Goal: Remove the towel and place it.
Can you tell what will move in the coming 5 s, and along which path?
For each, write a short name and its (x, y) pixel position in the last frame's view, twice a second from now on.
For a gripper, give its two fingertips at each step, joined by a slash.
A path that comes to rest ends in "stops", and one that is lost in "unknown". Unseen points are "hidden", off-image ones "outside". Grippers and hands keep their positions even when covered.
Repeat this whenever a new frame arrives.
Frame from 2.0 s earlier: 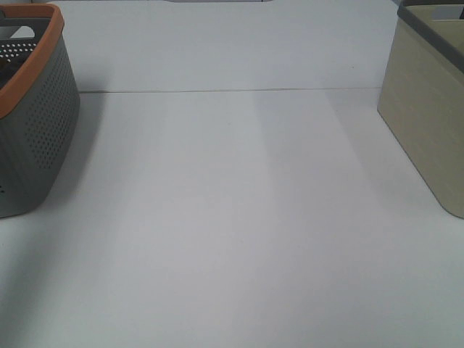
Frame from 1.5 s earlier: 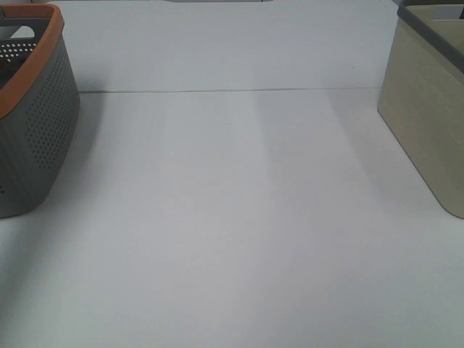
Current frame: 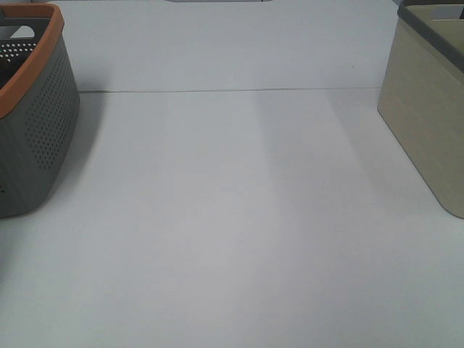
dark gray towel: (12, 71) (12, 71) (12, 71) (12, 71) (12, 71) (8, 69) (29, 65) (65, 59) (101, 54) (144, 65) (187, 80)

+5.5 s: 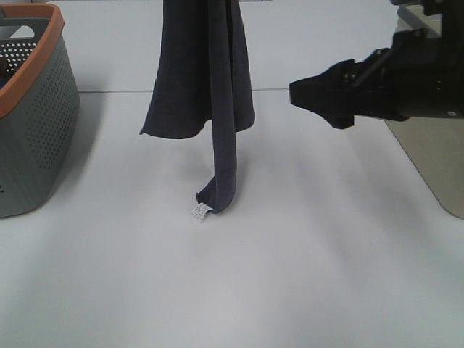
dark gray towel: (204, 80) (201, 87) (200, 83) (202, 87) (196, 91) (199, 87) (202, 83) (208, 84) (218, 82) (217, 57) (222, 48)
right gripper: (291, 102)/(290, 86) (251, 90)/(249, 75) (230, 76)/(228, 63) (224, 71)/(223, 57) (196, 98)/(194, 88) (213, 104)/(211, 95) (227, 107)/(226, 100) (246, 99)/(243, 93) (276, 73)/(272, 66) (279, 29)/(273, 22) outside

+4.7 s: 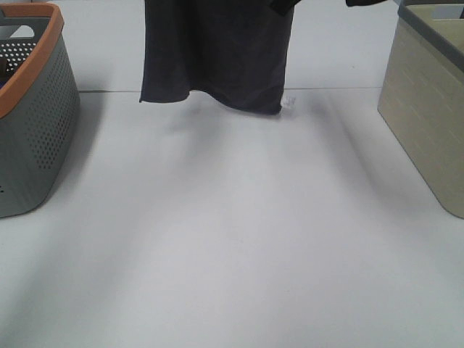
dark gray towel: (217, 49) (224, 47) (226, 59) (220, 97) (223, 120) (224, 138) (224, 144) (219, 165) (215, 182) (214, 193) (214, 199)
left gripper: outside outside outside (167, 73)/(172, 71) (166, 117)/(171, 115) (157, 155)/(163, 153) (154, 166)/(160, 164) (133, 198)/(140, 196) (122, 212)/(131, 209) (120, 210)/(132, 206) (118, 152)/(131, 144)
right gripper: (280, 14)/(273, 7) outside outside (281, 102)/(275, 96) (277, 135)/(272, 127) (280, 165)/(275, 156) (283, 177)/(278, 168) (298, 222)/(286, 203) (304, 234)/(290, 214) (302, 220)/(292, 205) (308, 131)/(302, 116)

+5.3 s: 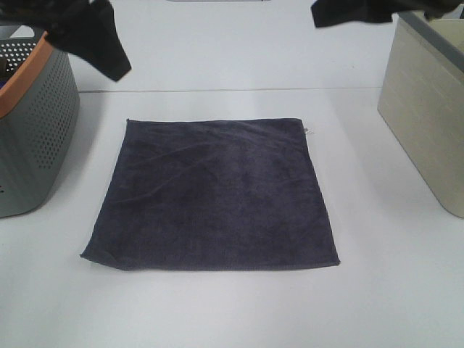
left gripper: (116, 80)/(129, 70) (6, 12)/(12, 7) outside outside outside outside outside outside outside outside outside

